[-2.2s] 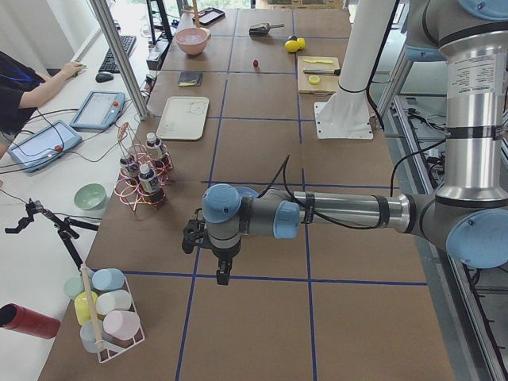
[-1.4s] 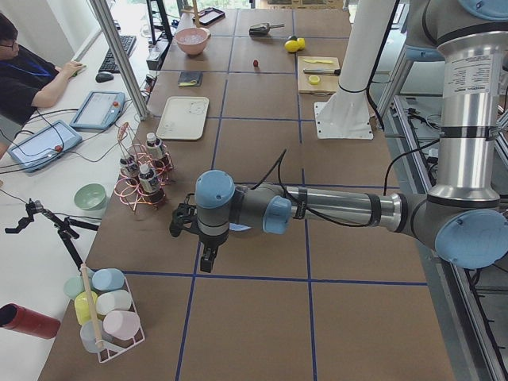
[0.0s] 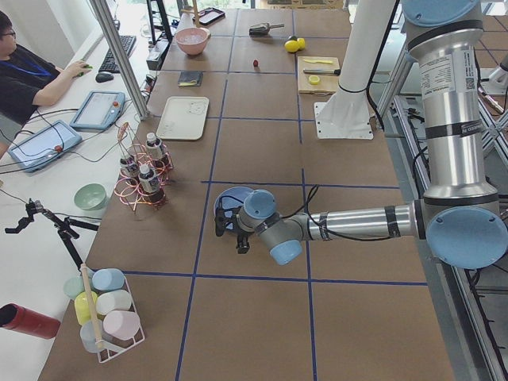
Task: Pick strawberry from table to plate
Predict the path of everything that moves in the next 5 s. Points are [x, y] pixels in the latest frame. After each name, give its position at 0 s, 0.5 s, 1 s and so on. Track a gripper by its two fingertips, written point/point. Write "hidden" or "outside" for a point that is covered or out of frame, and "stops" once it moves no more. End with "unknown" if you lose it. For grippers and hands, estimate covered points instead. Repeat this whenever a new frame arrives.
blue plate: [238, 209] [238, 209] [238, 209] [238, 209] [236, 201] [234, 192] [227, 173] [212, 139] [226, 131] [241, 122] [252, 115]
robot's left gripper: [238, 247]/[238, 223] [237, 238]/[236, 217] [236, 238]/[236, 220] [236, 238]/[235, 223] [236, 233]/[235, 228] [242, 223]/[242, 222] [228, 194]/[228, 193] [223, 158]/[223, 157] [237, 132]/[236, 131] [253, 125]/[253, 124] [261, 127]/[260, 125]
robot's right gripper: [244, 3]/outside [242, 3]/outside [241, 3]/outside [241, 3]/outside [241, 3]/outside [241, 3]/outside [241, 13]/[243, 10] [240, 30]/[242, 26] [243, 44]/[245, 39] [246, 48]/[248, 43] [247, 49]/[249, 43]

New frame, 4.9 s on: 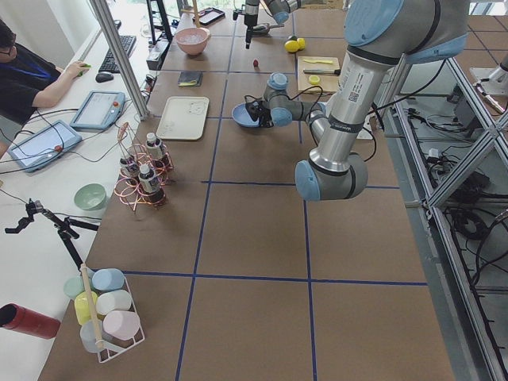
robot's left gripper: [260, 127]/[260, 126] [257, 126]/[253, 115] [243, 121]/[236, 104] [239, 122]/[232, 105] [239, 124]/[232, 107] [239, 125]/[232, 108] [240, 126]/[232, 109] [238, 125]/[230, 108] [228, 130]/[223, 113] [212, 152]/[213, 135] [201, 174]/[207, 158]
robot's right gripper: [247, 49]/[248, 43] [249, 52]/[250, 47] [254, 62]/[254, 54] [256, 66]/[256, 59] [256, 67]/[256, 60] [255, 66]/[255, 61] [255, 66]/[255, 61] [252, 62]/[252, 59] [242, 61]/[242, 58] [243, 79]/[243, 76] [245, 104]/[245, 100]

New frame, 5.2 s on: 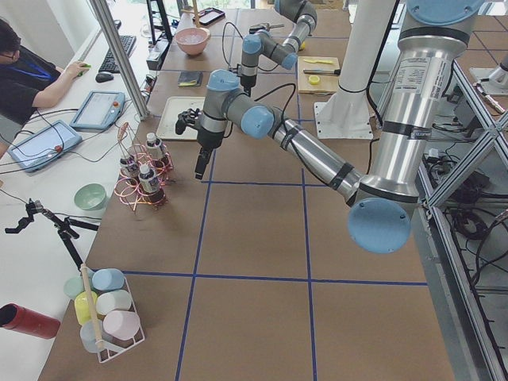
robot's left gripper: [198, 178]/[205, 162] [194, 183]/[201, 167] [193, 184]/[200, 168] [193, 185]/[200, 168] [189, 197]/[197, 179] [186, 237]/[197, 214] [202, 267]/[210, 240] [213, 279]/[219, 251] stops
robot's right gripper: [245, 109]/[245, 105] [248, 114]/[248, 110] [250, 116]/[250, 112] [250, 117]/[251, 107] [241, 91]/[242, 81] [236, 40]/[234, 31] [241, 12]/[237, 5] [248, 2]/outside [254, 4]/outside [252, 6]/[252, 1] [250, 3]/outside

